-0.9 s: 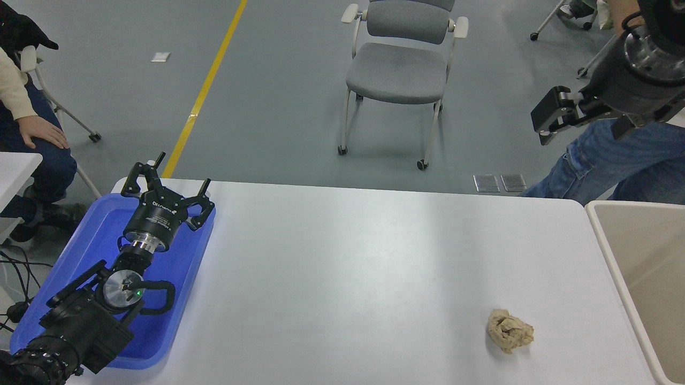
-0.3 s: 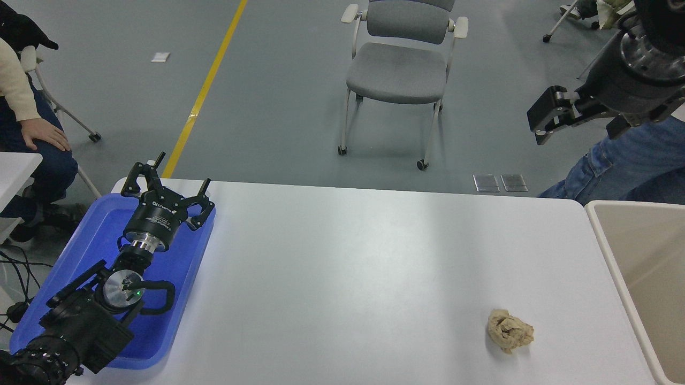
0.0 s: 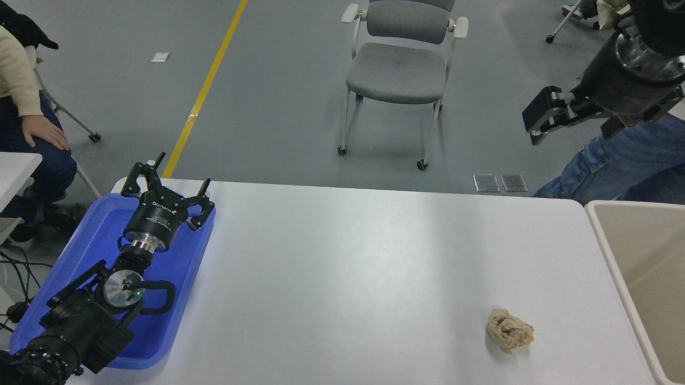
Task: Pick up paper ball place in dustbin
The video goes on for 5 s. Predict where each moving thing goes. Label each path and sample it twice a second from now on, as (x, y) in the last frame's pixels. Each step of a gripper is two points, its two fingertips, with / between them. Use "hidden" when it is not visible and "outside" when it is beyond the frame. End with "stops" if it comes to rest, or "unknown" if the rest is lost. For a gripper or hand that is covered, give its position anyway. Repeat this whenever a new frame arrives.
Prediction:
crumpled brown paper ball: (510, 330) (510, 330) (510, 330) (510, 330) (510, 330) (510, 331) (508, 333) (511, 335) (531, 333) (551, 302) (588, 219)
robot's right gripper: (540, 137)/(606, 132) (538, 145)/(604, 140) (530, 182)/(591, 179) (515, 268)/(570, 269) (494, 303)/(540, 306) (491, 322)/(536, 324) (486, 326)/(528, 328) (506, 336)/(506, 336) (529, 332)/(529, 332) (547, 310)/(547, 310) (582, 222)/(582, 222)

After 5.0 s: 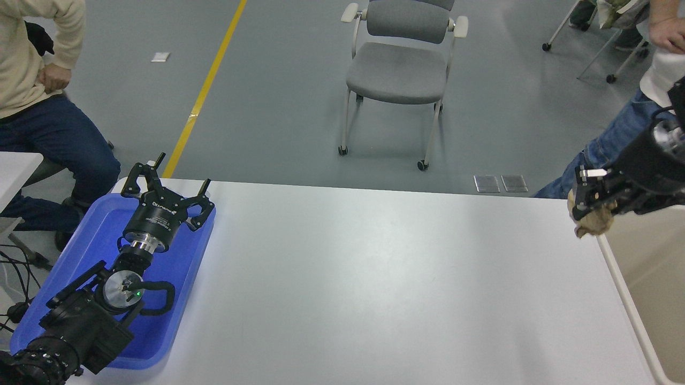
crumpled brown paper ball: (591, 214) (638, 167) (669, 173) hidden hidden hidden hidden hidden hidden hidden hidden
robot's right gripper: (587, 216)/(587, 216) (635, 168)/(635, 168) (681, 177)/(681, 177) outside outside outside outside outside outside outside (648, 197)/(633, 238)

